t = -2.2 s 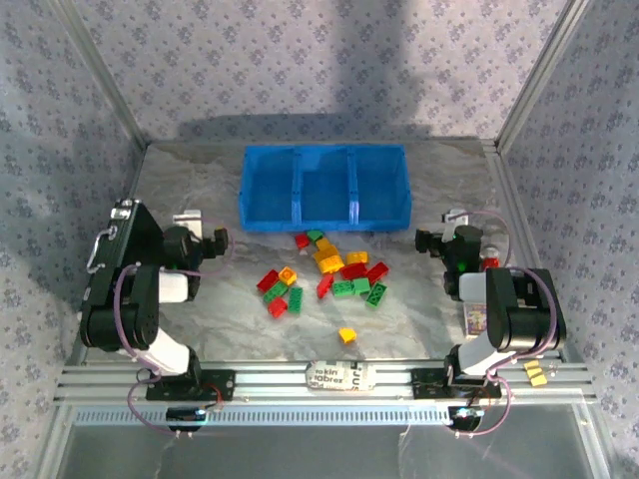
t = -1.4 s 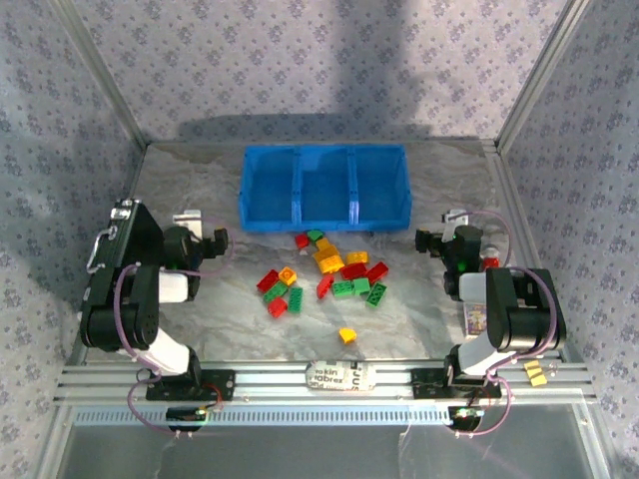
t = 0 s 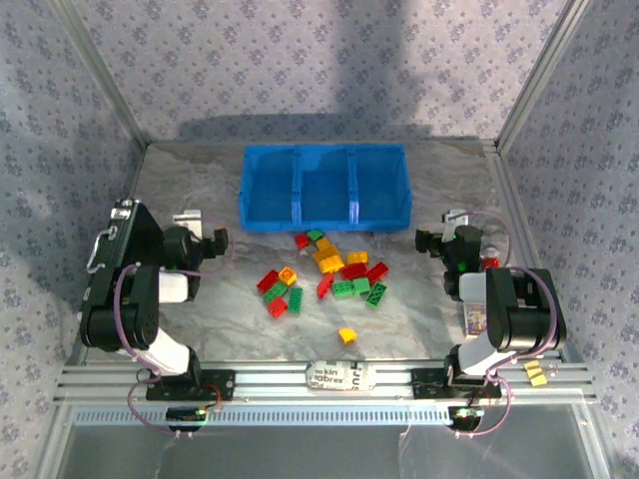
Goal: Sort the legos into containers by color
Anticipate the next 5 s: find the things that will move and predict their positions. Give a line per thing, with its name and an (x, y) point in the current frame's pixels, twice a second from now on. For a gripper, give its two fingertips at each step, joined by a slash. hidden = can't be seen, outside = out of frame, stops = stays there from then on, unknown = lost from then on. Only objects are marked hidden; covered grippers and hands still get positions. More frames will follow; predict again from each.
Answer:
robot's left gripper: (185, 231)/(218, 229) (177, 232)/(212, 227) (186, 209)/(223, 197) (241, 265)/(273, 268) (264, 283)/(287, 286) stops
robot's right gripper: (424, 230)/(458, 230) (427, 224)/(461, 226) (427, 204)/(460, 217) (411, 254)/(443, 265) (391, 287)/(417, 291) (374, 297)/(396, 298) (367, 295)/(388, 296) (362, 290)/(383, 291) (368, 294)/(392, 295) (366, 294)/(390, 296) (361, 293)/(385, 296)

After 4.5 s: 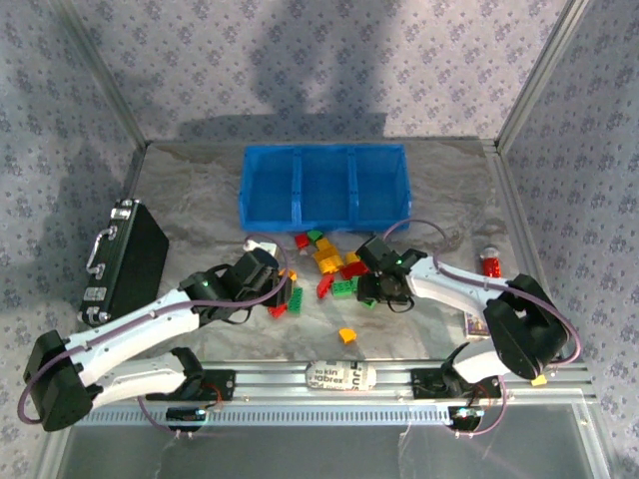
long green lego brick: (371, 295) (368, 296) (365, 297) (369, 300) (375, 303) (380, 291) (385, 256) (390, 221) (376, 194) (367, 178) (367, 178)
robot's left gripper: (265, 282)/(286, 285) (265, 282)/(286, 285) (265, 281)/(285, 284) (263, 280)/(284, 282) (263, 281)/(284, 284) (263, 282)/(283, 284) (263, 283)/(283, 285) (265, 284)/(285, 287) (264, 287)/(284, 290) (305, 295)/(324, 304) (334, 318)/(349, 333)
robot's right gripper: (365, 294)/(390, 296) (361, 293)/(385, 296) (354, 292)/(379, 295) (354, 296)/(379, 298) (368, 301)/(389, 303) (372, 302)/(386, 303) (384, 271)/(395, 273) (388, 218)/(398, 220) (369, 192)/(399, 194) (379, 218)/(409, 220) (391, 237)/(421, 241)

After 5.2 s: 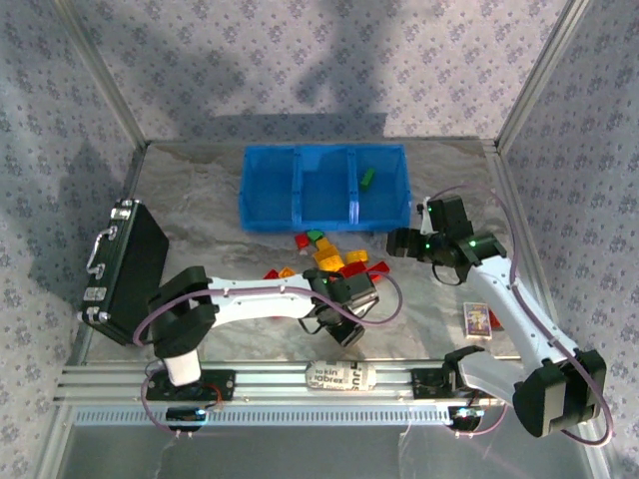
robot's left gripper: (336, 321)/(351, 337) (335, 329)/(350, 344) (341, 331)/(349, 340) (300, 255)/(310, 259) (245, 189)/(280, 188) (248, 232)/(280, 234) (265, 269)/(290, 273) (281, 270)/(301, 275) (283, 275)/(301, 281) (287, 273)/(298, 277) (266, 220)/(277, 221)
robot's right gripper: (392, 243)/(421, 248) (394, 245)/(422, 250) (398, 245)/(426, 250) (400, 248)/(427, 254) (392, 250)/(419, 256) (376, 263)/(403, 264) (357, 261)/(383, 257) (365, 261)/(390, 258) (371, 262)/(396, 260) (377, 258)/(402, 257) (380, 259)/(405, 259)

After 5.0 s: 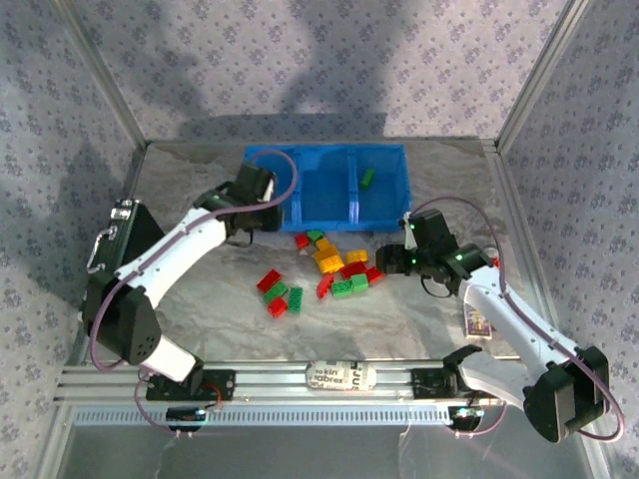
square yellow lego brick: hidden (269, 202) (284, 182) (284, 182) (284, 182) (284, 182) (284, 182) (284, 182) (284, 182) (284, 182) hidden
robot's left gripper: (265, 218)/(276, 219) (246, 177)/(279, 176) (252, 218)/(284, 221) (257, 260)/(287, 265) (253, 280)/(281, 283) (249, 293)/(276, 294) (247, 294)/(273, 295) (243, 291)/(269, 291) (238, 290)/(264, 290) stops
robot's right gripper: (380, 260)/(405, 259) (383, 260)/(408, 260) (377, 266)/(404, 266) (370, 262)/(396, 262) (357, 262)/(382, 260) (334, 263)/(358, 258) (319, 266)/(345, 256) (319, 275)/(344, 263) (320, 275)/(344, 265) (322, 268)/(341, 259) (284, 209)/(304, 200)

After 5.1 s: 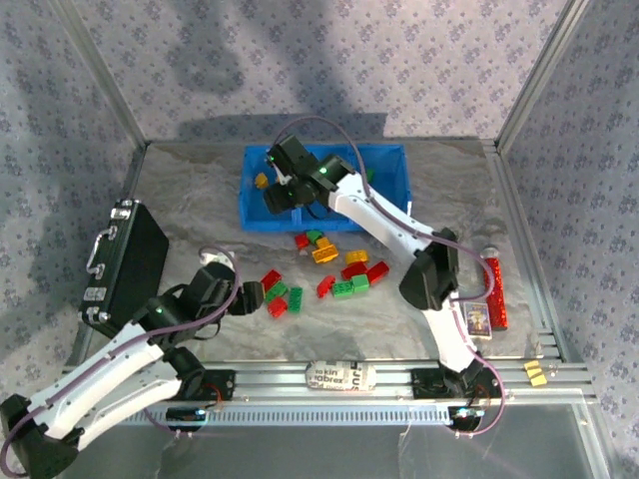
long red lego brick: (269, 280) (269, 280) (269, 280) (269, 280) (269, 280) (268, 281) (266, 285) (281, 247) (330, 192) (320, 195) (318, 196)
robot's left gripper: (232, 290)/(258, 289) (230, 292)/(256, 291) (237, 293)/(261, 291) (250, 276)/(272, 276) (259, 270)/(281, 271) (261, 274)/(282, 276) (263, 278)/(277, 279) (278, 239)/(289, 241) (308, 169)/(340, 175) (275, 217)/(307, 224) (248, 272)/(277, 273)
robot's right gripper: (275, 202)/(295, 194) (271, 200)/(303, 189) (297, 216)/(331, 201) (315, 233)/(348, 219) (323, 235)/(357, 224) (327, 236)/(361, 226) (329, 235)/(363, 226) (347, 234)/(381, 227) (366, 234)/(400, 230) (368, 247)/(400, 244) (337, 266)/(364, 258)

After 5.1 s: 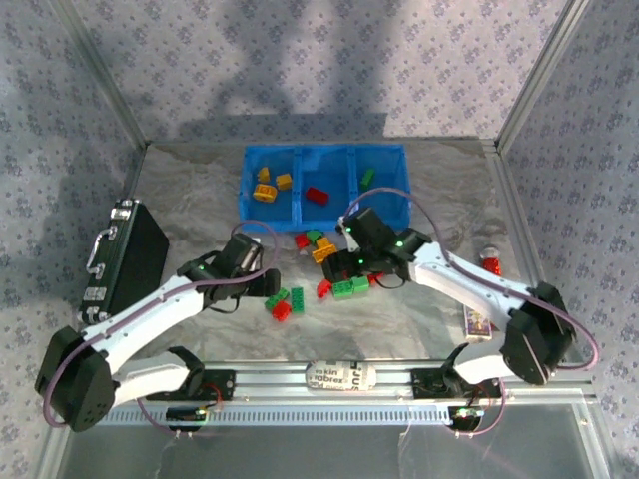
long red lego brick: (318, 196) (318, 196) (318, 196) (318, 196) (318, 196) (318, 196) (318, 196) (318, 196) (318, 184) stops
square red lego brick: (282, 310) (282, 310) (282, 310) (282, 310) hidden hidden hidden (323, 197) hidden hidden hidden
robot's left gripper: (245, 281)/(274, 281) (249, 303)/(273, 302) (225, 297)/(245, 289) (218, 289)/(238, 281) (214, 285)/(234, 277) (214, 285)/(233, 277) (214, 284)/(233, 275) (231, 287)/(250, 282) (264, 285)/(285, 286) (304, 283)/(324, 291) (310, 287)/(329, 294)
robot's right gripper: (329, 270)/(356, 262) (301, 286)/(325, 274) (275, 316)/(295, 298) (272, 321)/(291, 301) (273, 321)/(288, 304) (276, 320)/(288, 306) (280, 299)/(292, 287) (316, 199)/(333, 193) (320, 213)/(354, 201) (358, 230)/(393, 224) (367, 240)/(401, 236)

